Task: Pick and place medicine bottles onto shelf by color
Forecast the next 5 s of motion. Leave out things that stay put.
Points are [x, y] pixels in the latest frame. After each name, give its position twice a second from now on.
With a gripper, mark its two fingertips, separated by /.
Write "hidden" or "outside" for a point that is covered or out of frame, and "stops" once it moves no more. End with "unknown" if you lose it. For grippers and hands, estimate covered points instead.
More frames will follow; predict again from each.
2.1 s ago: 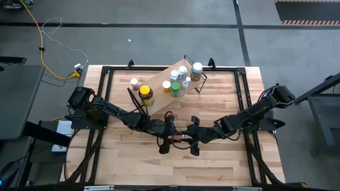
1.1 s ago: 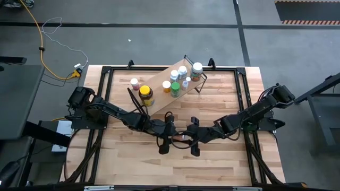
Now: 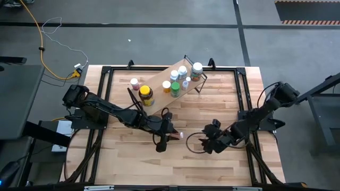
small pink bottle with white cap: [177, 136] [183, 127] [183, 125] [183, 125] [183, 124] [183, 124] [183, 125] [183, 125] [178, 122] [168, 112] [168, 101]
robot's left gripper: [180, 135]/[179, 139] [186, 127]/[186, 131] [187, 124]/[187, 128] [187, 124]/[188, 128] [187, 123]/[188, 128] [187, 122]/[188, 127] [187, 123]/[187, 127] [184, 123]/[184, 130] [163, 124]/[163, 133] [140, 114]/[141, 124] [138, 116]/[138, 126]
robot's right gripper: [199, 139]/[201, 131] [190, 137]/[190, 127] [186, 132]/[189, 122] [182, 129]/[183, 119] [183, 128]/[183, 119] [183, 126]/[183, 120] [183, 126]/[183, 121] [183, 126]/[183, 121] [178, 124]/[179, 120] [164, 107]/[167, 104] [165, 100]/[167, 97]

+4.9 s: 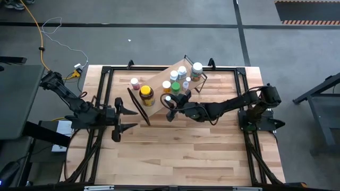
robot's left gripper: [138, 114]/[138, 123] [138, 117]/[137, 126] [138, 117]/[137, 126] [138, 116]/[137, 126] [138, 116]/[137, 126] [138, 116]/[137, 126] [138, 113]/[138, 123] [141, 101]/[142, 110] [141, 97]/[141, 97] [139, 108]/[139, 108] [137, 111]/[137, 111]
robot's right gripper: [165, 100]/[167, 97] [165, 100]/[167, 97] [165, 98]/[168, 95] [164, 97]/[167, 94] [164, 96]/[167, 94] [163, 98]/[168, 92] [165, 103]/[171, 95] [176, 117]/[181, 107] [193, 114]/[199, 105] [203, 114]/[205, 112] [206, 115]/[206, 115]

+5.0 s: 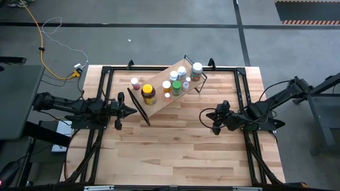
robot's right gripper: [206, 115]/[206, 115] [206, 117]/[206, 117] [205, 117]/[205, 117] [212, 106]/[212, 106] [213, 110]/[213, 110] stops

